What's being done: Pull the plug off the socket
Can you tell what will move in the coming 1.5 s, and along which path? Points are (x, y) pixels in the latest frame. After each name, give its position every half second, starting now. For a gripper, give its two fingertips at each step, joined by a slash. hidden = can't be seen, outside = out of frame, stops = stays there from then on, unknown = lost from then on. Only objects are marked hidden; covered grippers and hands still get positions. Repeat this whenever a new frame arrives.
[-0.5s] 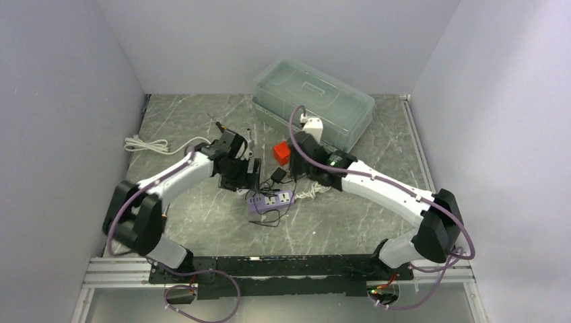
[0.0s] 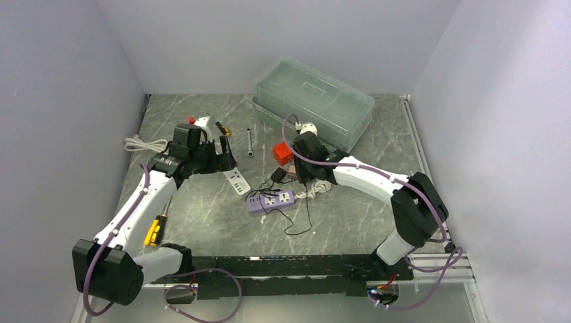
robot's left gripper: (212, 166)/(236, 163) (199, 164)/(224, 160) (184, 157)/(211, 153) (170, 154)/(200, 151)
robot's right gripper: (298, 167)/(306, 165) (289, 164)/(312, 159) (335, 148)/(361, 149) (361, 152)/(388, 157)

